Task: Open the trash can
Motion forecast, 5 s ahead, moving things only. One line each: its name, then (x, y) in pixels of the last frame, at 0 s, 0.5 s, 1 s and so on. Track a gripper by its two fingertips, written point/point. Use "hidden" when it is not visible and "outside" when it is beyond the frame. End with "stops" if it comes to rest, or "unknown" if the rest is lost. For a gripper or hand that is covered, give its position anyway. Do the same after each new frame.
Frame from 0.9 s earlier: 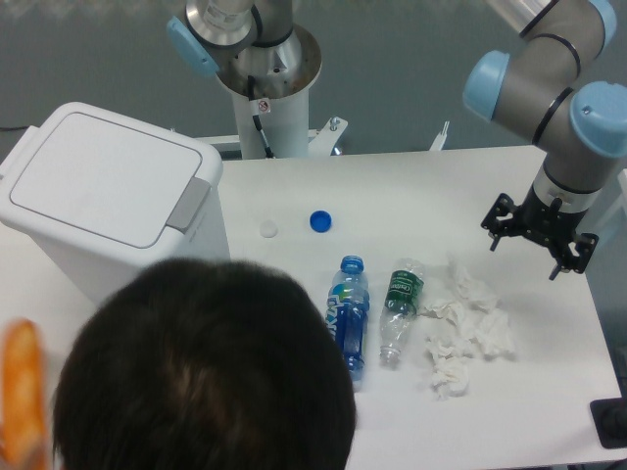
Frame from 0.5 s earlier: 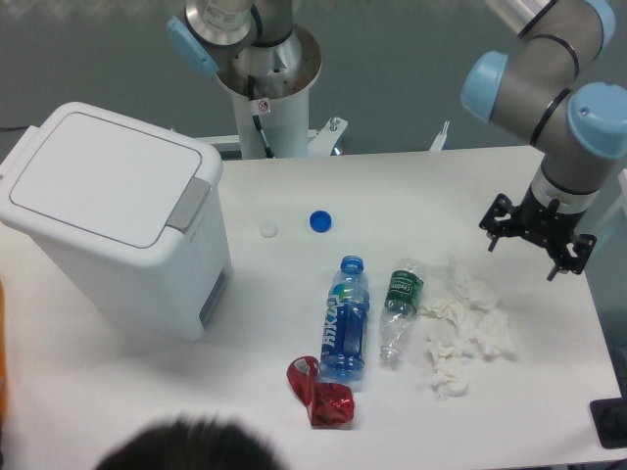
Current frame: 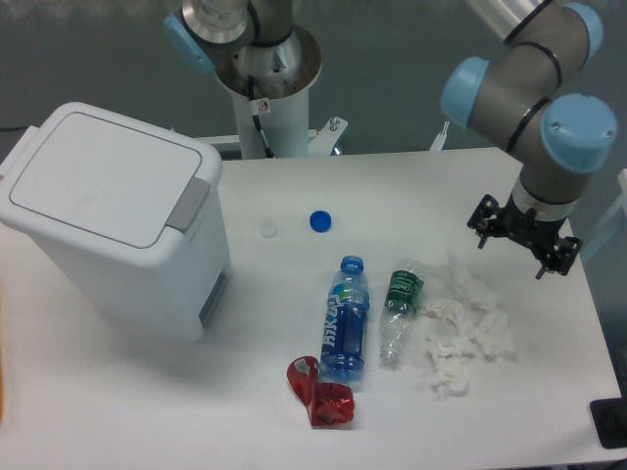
white trash can lid: (105, 178) (105, 178) (105, 178) (105, 178) (105, 178) (105, 178) (105, 178) (84, 161) (48, 129) (31, 113) (31, 113)
gripper: (539, 272)/(486, 244) (487, 256)/(432, 229) (421, 220)/(366, 195) (299, 222)/(292, 219) (234, 208)/(234, 208) (206, 209)/(206, 209) (193, 210)/(193, 210) (194, 212)/(194, 212) (194, 212)/(194, 212) (301, 227)/(236, 208) (438, 277)/(377, 265)

